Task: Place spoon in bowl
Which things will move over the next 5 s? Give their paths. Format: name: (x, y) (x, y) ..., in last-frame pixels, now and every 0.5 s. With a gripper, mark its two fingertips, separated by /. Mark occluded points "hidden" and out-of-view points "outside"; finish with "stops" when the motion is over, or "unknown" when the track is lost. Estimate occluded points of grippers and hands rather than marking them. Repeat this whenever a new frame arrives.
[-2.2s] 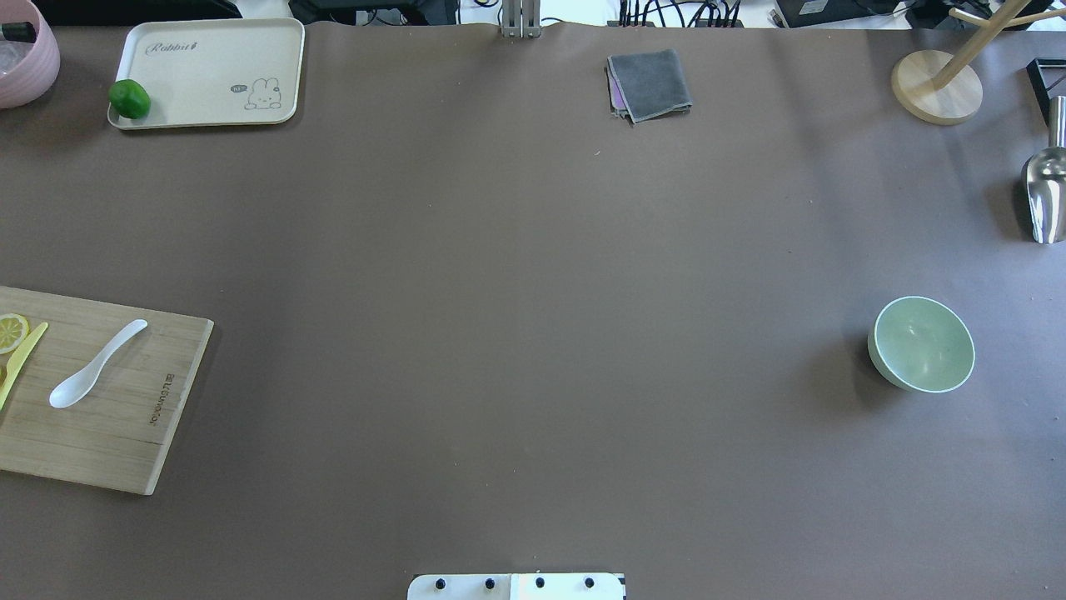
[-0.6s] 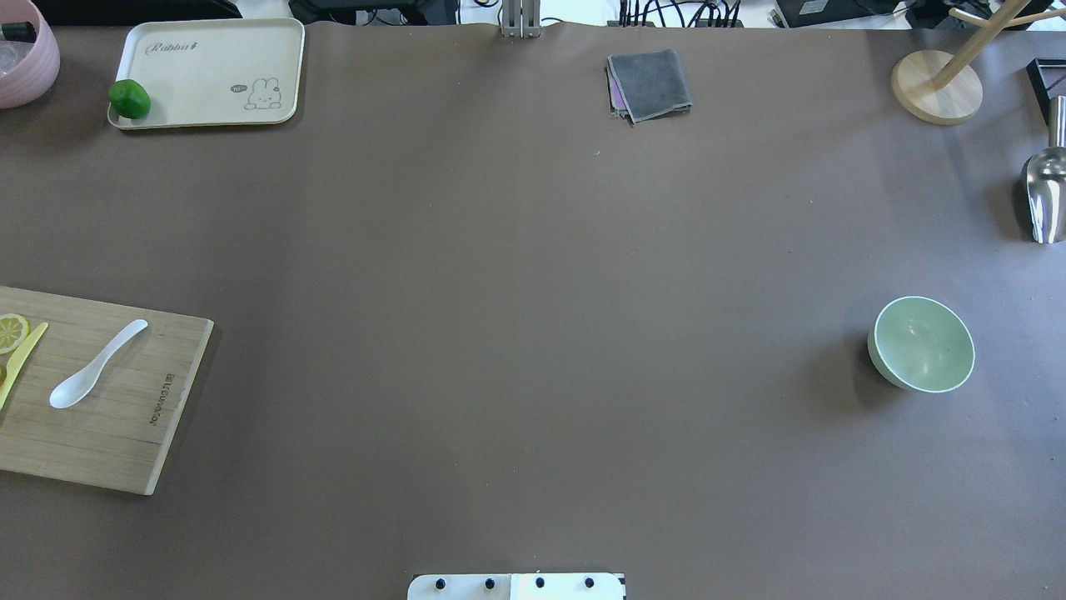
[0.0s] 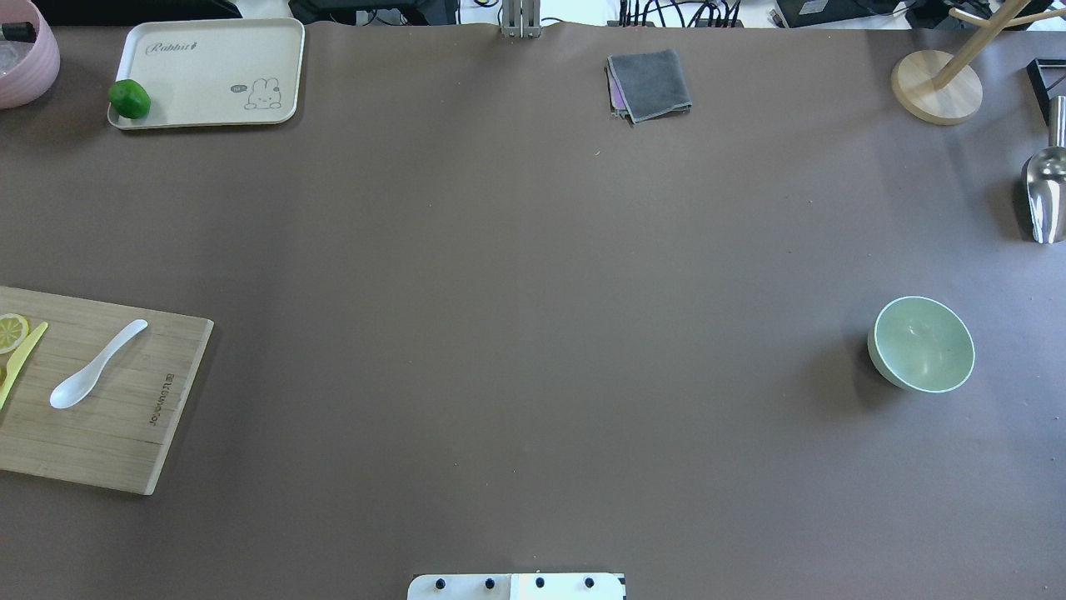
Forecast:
light green bowl: (921, 345) (921, 345) (921, 345) (921, 345) (921, 345) (921, 345) (921, 345) (921, 345) (921, 345) (837, 314) (752, 283)
robot's right gripper: outside outside outside outside (956, 226)/(1012, 213) (946, 272)/(996, 259) (938, 321)/(986, 311) (926, 334)/(973, 324) (928, 341)/(956, 335) (923, 334)/(926, 334) (801, 287)/(803, 287)

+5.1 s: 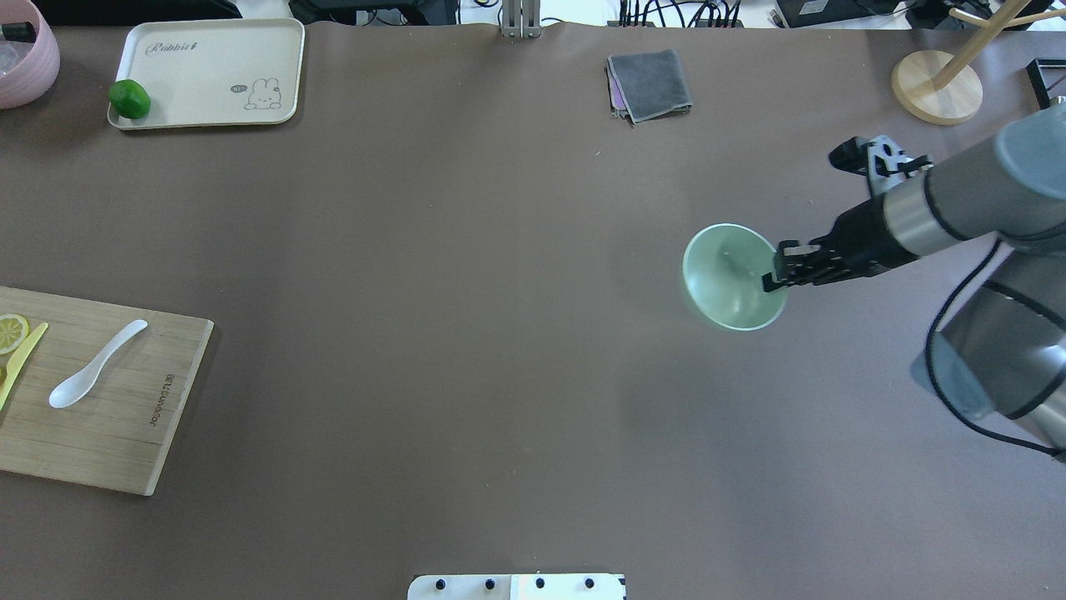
light green bowl: (735, 277) (577, 269) (510, 268) (482, 288) (491, 285) stops
robot's left gripper: outside outside outside outside outside outside outside outside (47, 279)/(98, 306) (90, 309)/(141, 338) (99, 313)/(147, 340)
robot's right gripper: (761, 284)/(763, 284) (608, 278)/(611, 278) (549, 276)/(552, 277) (523, 292)/(526, 292) (530, 293)/(533, 293) (528, 283)/(554, 284) (538, 224)/(599, 233) (606, 177)/(665, 189) (627, 177)/(685, 187) (659, 162)/(716, 174) (705, 151)/(762, 163)

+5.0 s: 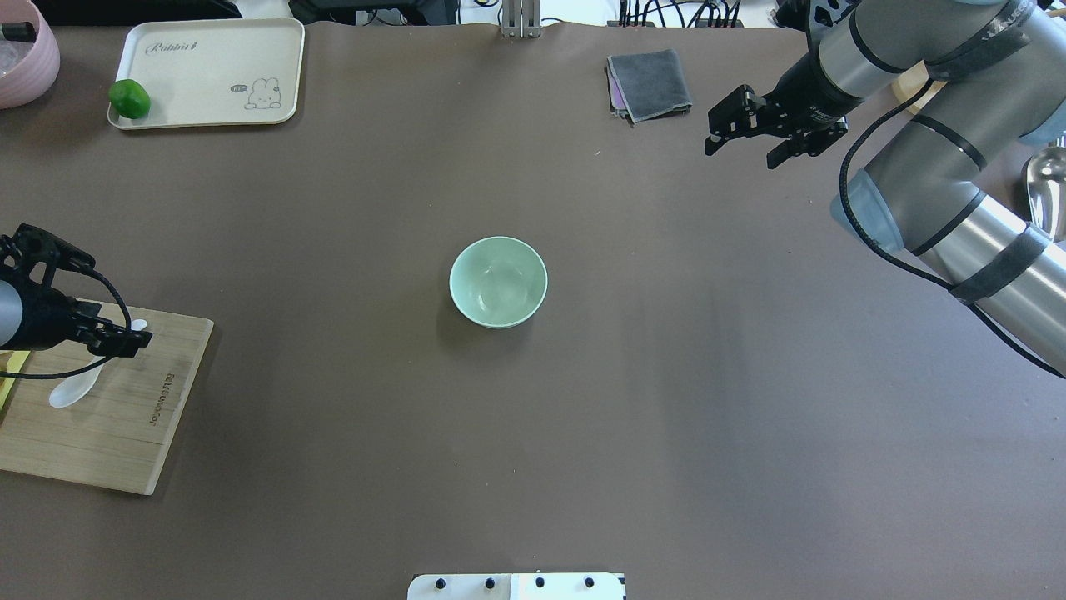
white soup spoon: (95, 367) (95, 367) (95, 367) (94, 367) (87, 372) (101, 362) (192, 300) (327, 249) (430, 254) (482, 267) (488, 266)
robot's left gripper: (99, 312)/(147, 340) (107, 321)/(141, 340) (104, 327)/(137, 346) (110, 333)/(135, 348) (110, 342)/(119, 348) (104, 344)/(113, 349) (207, 269)/(216, 273) (342, 212)/(353, 212) (437, 227)/(448, 227) (484, 240)/(495, 240) (493, 241)/(505, 241)
robot's right gripper: (705, 151)/(761, 163) (704, 152)/(760, 163) (702, 151)/(759, 163) (702, 151)/(759, 163) (700, 150)/(757, 162) (699, 150)/(756, 163) (712, 151)/(768, 163) (731, 156)/(787, 160) (753, 163)/(807, 159) (758, 158)/(813, 154) (761, 157)/(816, 154)

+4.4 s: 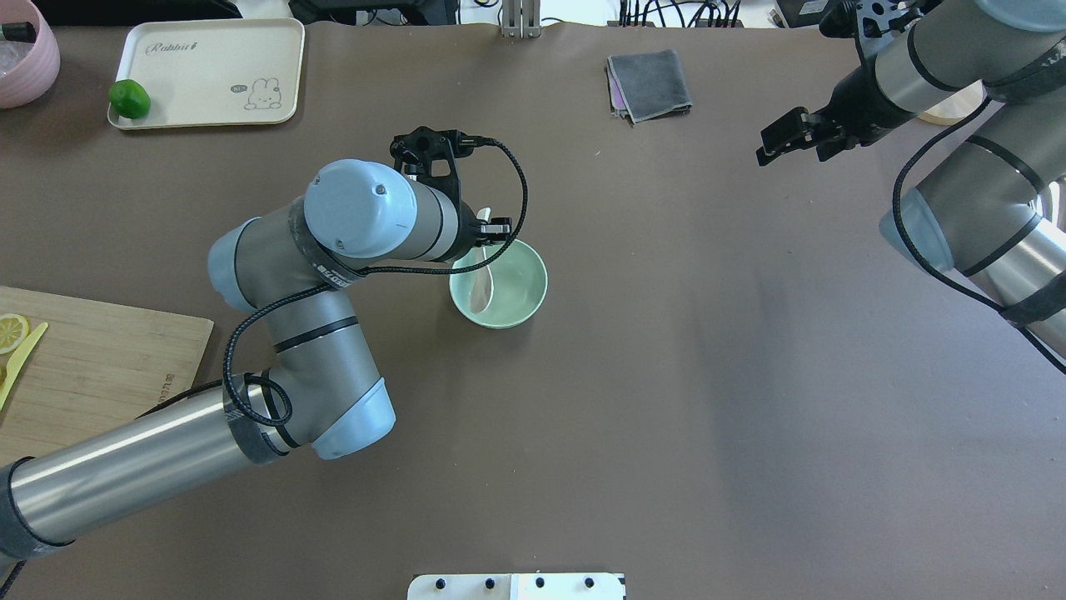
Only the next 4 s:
robot's left gripper: (479, 239)/(490, 238) (494, 243)/(505, 242) (445, 228)/(502, 226) (309, 184)/(379, 192) (170, 164)/(238, 175) (43, 147)/(111, 153) outside outside outside
robot's right gripper: (757, 160)/(812, 155) (760, 157)/(816, 153) (776, 156)/(832, 153) (863, 137)/(922, 127) (982, 151)/(1045, 145) outside outside outside outside

